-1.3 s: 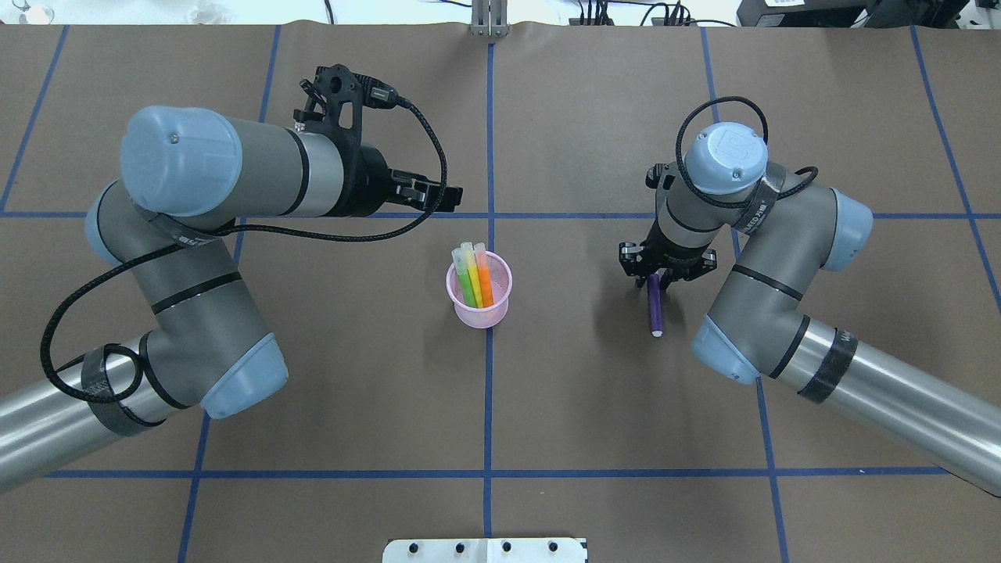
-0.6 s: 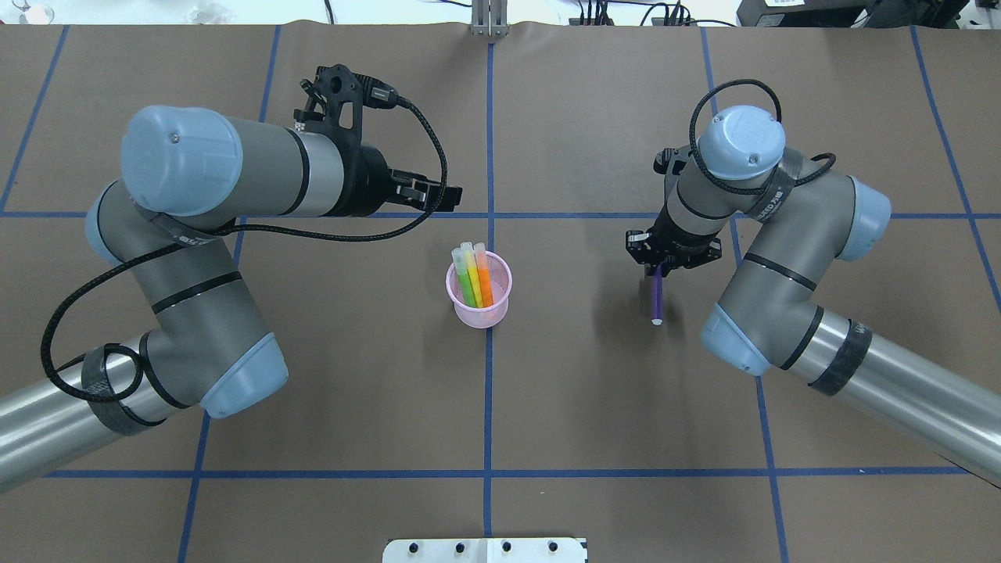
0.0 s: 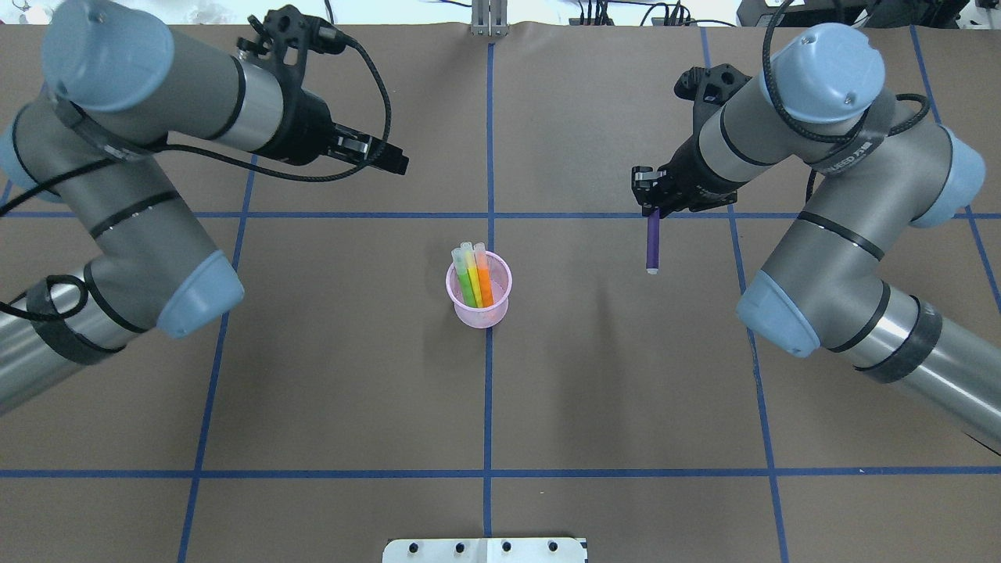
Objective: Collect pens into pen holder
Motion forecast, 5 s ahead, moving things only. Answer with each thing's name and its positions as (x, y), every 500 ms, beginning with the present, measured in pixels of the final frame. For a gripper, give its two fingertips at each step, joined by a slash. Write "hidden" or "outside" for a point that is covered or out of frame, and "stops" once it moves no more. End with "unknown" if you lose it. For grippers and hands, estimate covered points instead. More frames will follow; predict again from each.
purple pen: (652, 230) (616, 181) (575, 160) (527, 198) (503, 214) (482, 221) (474, 233) (488, 273) (493, 286) stops
robot's left gripper: (358, 152)/(402, 166) (253, 133)/(310, 138) (162, 126)/(219, 133) (128, 120)/(185, 130) (124, 124)/(181, 134) (124, 125)/(180, 135) (124, 125)/(181, 135) (124, 125)/(181, 135) (102, 115)/(159, 128) (18, 111)/(76, 130) outside/(38, 134)
robot's right gripper: (643, 211)/(654, 213) (620, 152)/(631, 153) (558, 145)/(569, 145) (516, 187)/(526, 182) (484, 202)/(494, 198) (462, 208)/(473, 203) (460, 226)/(470, 221) (447, 233)/(483, 216) (479, 214)/(538, 187) (650, 176)/(714, 163) (800, 169)/(870, 164)

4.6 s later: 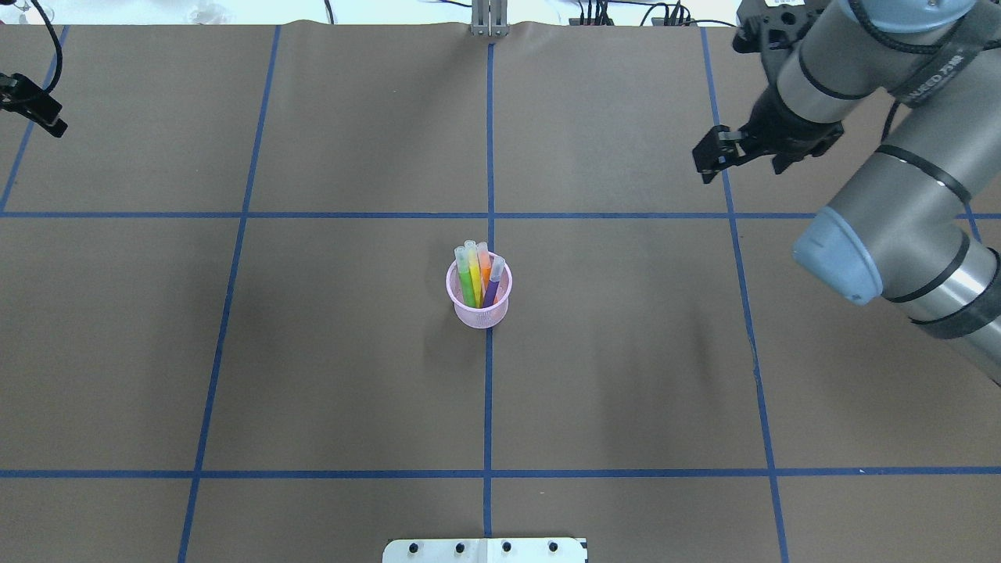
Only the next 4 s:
robot's left gripper: (2, 113)/(61, 132) outside/(31, 142) outside outside outside outside outside stops
robot's right gripper: (699, 178)/(764, 169) (835, 175)/(907, 172) (903, 195)/(975, 199) outside outside outside outside outside outside

